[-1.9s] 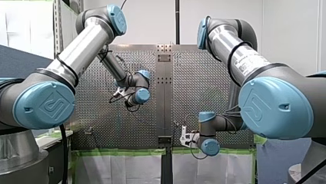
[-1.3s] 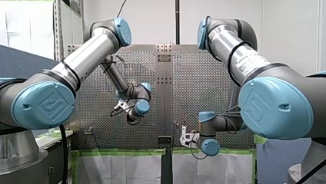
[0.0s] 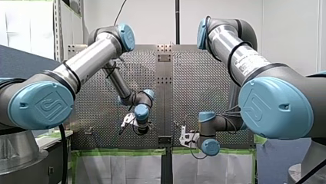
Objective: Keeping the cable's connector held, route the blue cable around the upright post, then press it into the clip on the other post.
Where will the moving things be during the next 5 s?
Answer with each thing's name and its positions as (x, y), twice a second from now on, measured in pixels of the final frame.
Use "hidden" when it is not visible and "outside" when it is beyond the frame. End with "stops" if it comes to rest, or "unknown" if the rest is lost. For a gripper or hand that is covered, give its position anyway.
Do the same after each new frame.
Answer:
robot's left gripper: (146, 131) (155, 134) (164, 136) (170, 135) (170, 135) (167, 138) (169, 127) (162, 132) (158, 130) (159, 136) (165, 137)
robot's right gripper: (194, 136) (194, 137) (195, 137) (194, 137) (195, 137) (195, 136) (191, 136) (189, 136) (185, 136) stops

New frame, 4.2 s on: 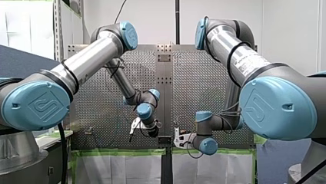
robot's left gripper: (157, 135) (161, 137) (165, 137) (164, 137) (161, 136) (162, 135) (164, 133) (167, 132) (169, 130) (171, 127) (170, 126)
robot's right gripper: (185, 136) (184, 136) (185, 136) (185, 136) (186, 136) (189, 137) (192, 137) (194, 134) (197, 132) (197, 130) (198, 130)

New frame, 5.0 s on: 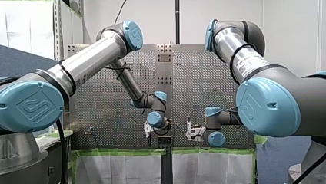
robot's left gripper: (170, 126) (167, 130) (165, 129) (164, 129) (165, 124) (163, 124) (164, 125) (163, 130) stops
robot's right gripper: (198, 130) (199, 129) (199, 132) (201, 129) (204, 128) (206, 126) (206, 125) (207, 124) (209, 123) stops

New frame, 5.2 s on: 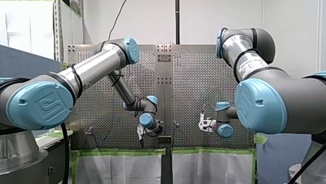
robot's left gripper: (161, 130) (165, 131) (167, 127) (168, 126) (173, 124) (177, 124) (178, 125) (174, 127) (172, 128) (174, 124) (176, 112)

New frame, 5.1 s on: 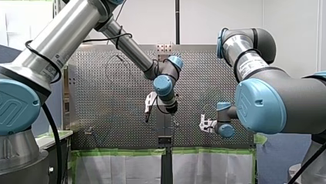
robot's left gripper: (175, 110) (164, 102) (152, 96) (142, 85) (137, 83) (132, 96) (130, 107) (133, 103) stops
robot's right gripper: (211, 123) (211, 123) (210, 124) (210, 124) (210, 124) (212, 124) (213, 116) stops

